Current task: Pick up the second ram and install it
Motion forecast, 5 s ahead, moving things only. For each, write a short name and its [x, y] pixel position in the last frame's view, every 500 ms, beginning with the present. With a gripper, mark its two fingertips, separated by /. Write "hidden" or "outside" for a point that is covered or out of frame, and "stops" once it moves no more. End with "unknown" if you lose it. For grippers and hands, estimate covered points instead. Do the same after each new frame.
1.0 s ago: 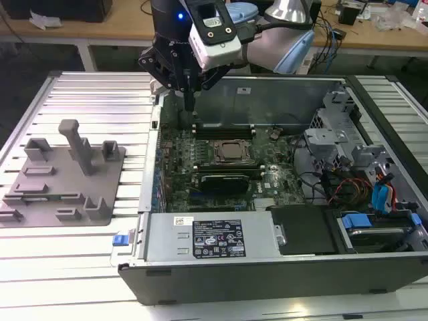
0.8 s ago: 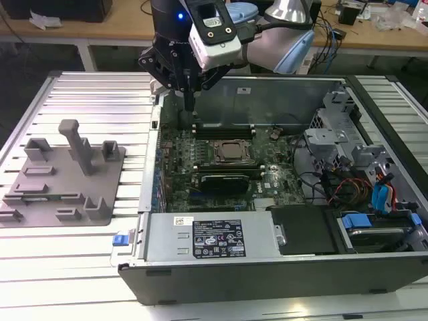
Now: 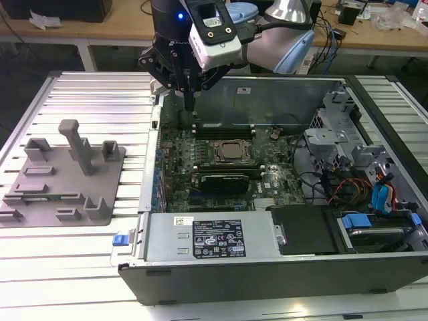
gripper: [183, 122]/[183, 122] [181, 122]/[181, 122] [180, 122]/[180, 122] [178, 122]/[178, 122] [173, 122]/[173, 122] [168, 122]/[168, 122] [165, 122]/[165, 122] [160, 122]/[160, 122] [155, 122]/[155, 122] stops

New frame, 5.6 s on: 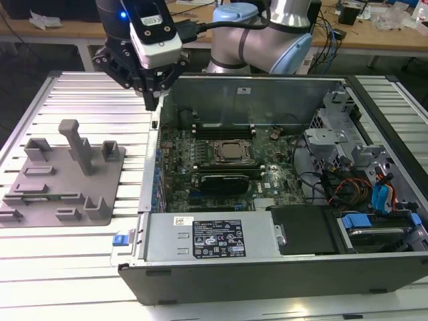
gripper: [146, 122]/[146, 122] [137, 122]/[137, 122] [129, 122]/[129, 122] [121, 122]/[121, 122] [104, 122]/[104, 122] [91, 122]/[91, 122] [72, 122]/[72, 122] [48, 122]/[48, 122] [35, 122]/[35, 122] [16, 124]/[16, 124] [11, 130]/[11, 130]

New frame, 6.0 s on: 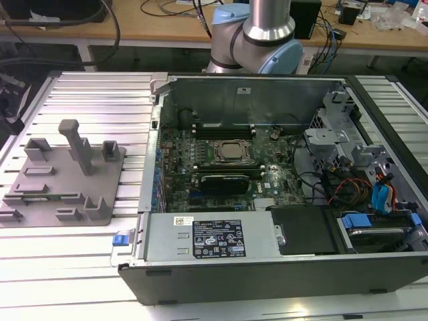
gripper: [5, 146]/[5, 146] [4, 152]/[4, 152] [4, 154]/[4, 154] [4, 154]/[4, 154] [4, 154]/[4, 154] [4, 154]/[4, 154] [3, 154]/[3, 154] [2, 154]/[2, 154] stops

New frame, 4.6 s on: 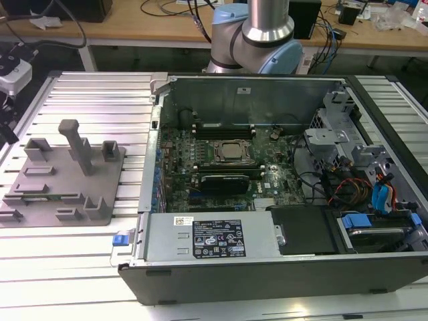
gripper: [0, 154]/[0, 154] outside outside outside outside outside outside [5, 181]/[5, 181] [9, 187]/[9, 187] [15, 193]/[15, 193] [15, 196]/[15, 196]

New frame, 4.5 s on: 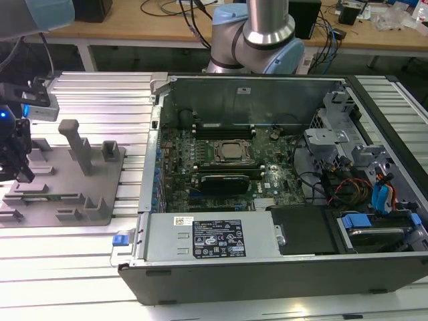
gripper: [15, 193]/[15, 193] [15, 196]/[15, 196] [18, 200]/[18, 200] [18, 202]/[18, 202] [17, 204]/[17, 204] [18, 202]/[17, 206] [20, 199]/[16, 208] [20, 202]/[17, 211] [20, 204]/[17, 213] stops

